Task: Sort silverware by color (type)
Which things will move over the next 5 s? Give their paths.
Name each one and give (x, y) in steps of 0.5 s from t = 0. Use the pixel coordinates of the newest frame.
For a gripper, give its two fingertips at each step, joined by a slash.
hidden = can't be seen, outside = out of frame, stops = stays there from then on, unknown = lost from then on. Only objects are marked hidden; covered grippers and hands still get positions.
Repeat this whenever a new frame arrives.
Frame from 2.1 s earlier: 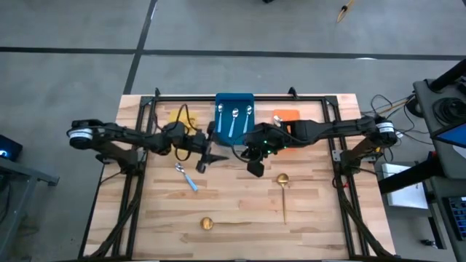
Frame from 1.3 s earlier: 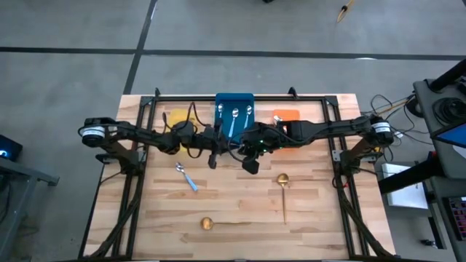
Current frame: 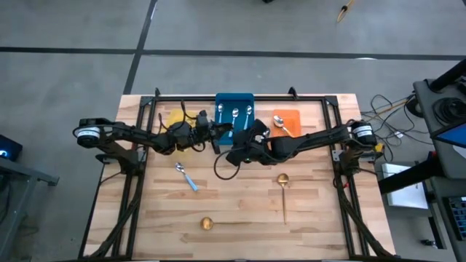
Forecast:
robot's right gripper: (232, 137)/(237, 130) (234, 131)/(236, 130) (235, 131)/(235, 131) (236, 132)/(236, 132) (234, 132)/(239, 126) (233, 128)/(233, 128) (243, 127)/(243, 127) (274, 129)/(274, 129) (286, 130)/(286, 130) stops

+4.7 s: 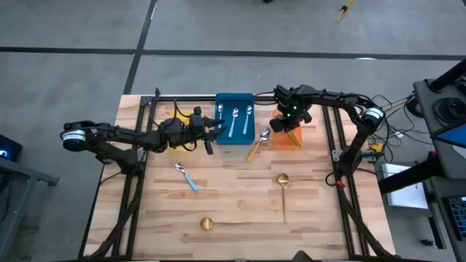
robot's left gripper: (226, 121)/(227, 127) (226, 121)/(227, 127) (226, 121)/(227, 127) (226, 121)/(227, 127) (226, 121)/(227, 127) (226, 121)/(227, 127) (226, 121)/(227, 127) (226, 121)/(227, 127) (226, 121)/(227, 126) (226, 122)/(228, 127) (228, 135)/(229, 140)
robot's right gripper: (285, 132)/(285, 132) (283, 132)/(283, 132) (284, 131)/(284, 131) (283, 131)/(283, 130) (283, 130)/(283, 130) (282, 130)/(283, 130) (282, 130)/(283, 130) (280, 130)/(283, 129) (278, 126)/(285, 124) (275, 115)/(282, 112) (258, 136)/(262, 129)

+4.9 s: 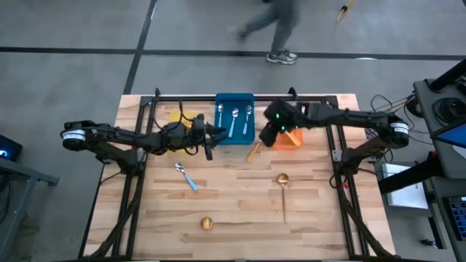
robot's left gripper: (227, 130)/(229, 135) (228, 157)/(229, 161) (201, 186)/(204, 188) (199, 190)/(202, 191) (185, 179)/(189, 180) (181, 178)/(190, 178) (184, 179)/(193, 179) (186, 182)/(191, 182) (188, 188)/(189, 188) (196, 189)/(197, 189) (208, 157)/(209, 157)
robot's right gripper: (262, 131)/(267, 125) (250, 153)/(252, 145) (248, 148)/(249, 139) (250, 143)/(250, 134) (256, 131)/(257, 122) (258, 127)/(259, 119) (258, 124)/(259, 116) (258, 124)/(259, 116) (258, 124)/(260, 116) (259, 125)/(260, 117) (265, 131)/(267, 123)

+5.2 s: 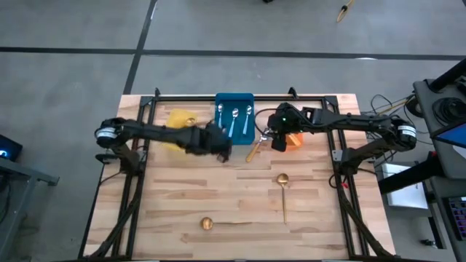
blue-handled spoon: hidden (221, 114) (229, 116) (229, 119) (229, 121) (228, 123) (228, 126) (227, 126) (224, 125) stops
robot's left gripper: (213, 142)/(213, 142) (224, 113)/(225, 113) (230, 115)/(231, 115) (228, 119)/(229, 120) (228, 120)/(229, 120) (228, 122)/(229, 123) (228, 127)/(229, 127) (228, 126)/(230, 126) (230, 124)/(235, 125) (235, 153)/(237, 159) (216, 167)/(218, 173)

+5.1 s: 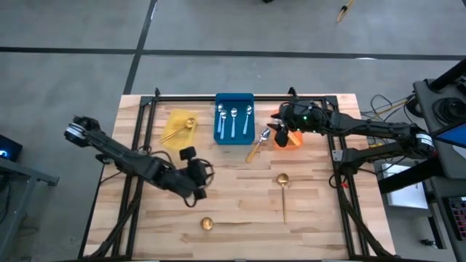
gold spoon: (283, 195) (283, 195) (283, 195) (283, 195) (283, 195) (283, 195) (283, 195) (282, 195) (276, 193) (240, 165) (218, 143)
robot's left gripper: (213, 166)/(214, 172) (203, 164)/(203, 168) (197, 155)/(197, 159) (194, 149)/(195, 154) (194, 148)/(195, 152) (194, 148)/(195, 152) (194, 148)/(195, 152) (194, 148)/(195, 152) (194, 148)/(195, 152) (195, 147)/(196, 152) (198, 149)/(199, 154)
robot's right gripper: (267, 124)/(270, 117) (258, 142)/(261, 137) (250, 156)/(255, 152) (260, 165)/(266, 161) (274, 177)/(280, 172) (284, 191)/(292, 187) (281, 198)/(289, 195) (280, 194)/(283, 192) (275, 192)/(275, 191) (238, 164)/(238, 164) (216, 144)/(216, 143)

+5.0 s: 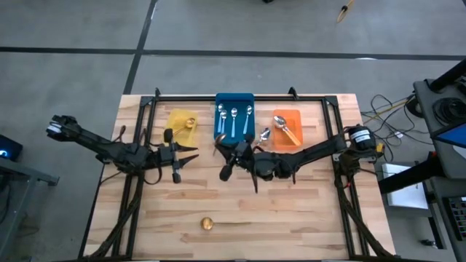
gold spoon: (218, 143) (217, 143) (216, 143) (214, 143) (213, 142) (208, 156) (207, 167) (209, 168) (211, 168) (214, 161) (222, 142)
robot's left gripper: (198, 149)/(199, 154) (205, 147)/(208, 156) (212, 146)/(215, 155) (216, 146)/(217, 147) (216, 147)/(216, 147) (211, 160)/(211, 160) (209, 173)/(209, 173) (210, 176)/(210, 176) (211, 177)/(211, 177) (212, 171)/(211, 175) (210, 135)/(214, 145)
robot's right gripper: (216, 144)/(216, 143) (216, 143)/(216, 142) (214, 142)/(215, 142) (215, 140)/(215, 140) (214, 141)/(216, 138) (217, 158)/(221, 147) (222, 167)/(223, 154) (215, 167)/(216, 154) (214, 166)/(215, 161) (216, 157)/(216, 157) (228, 121)/(228, 121)

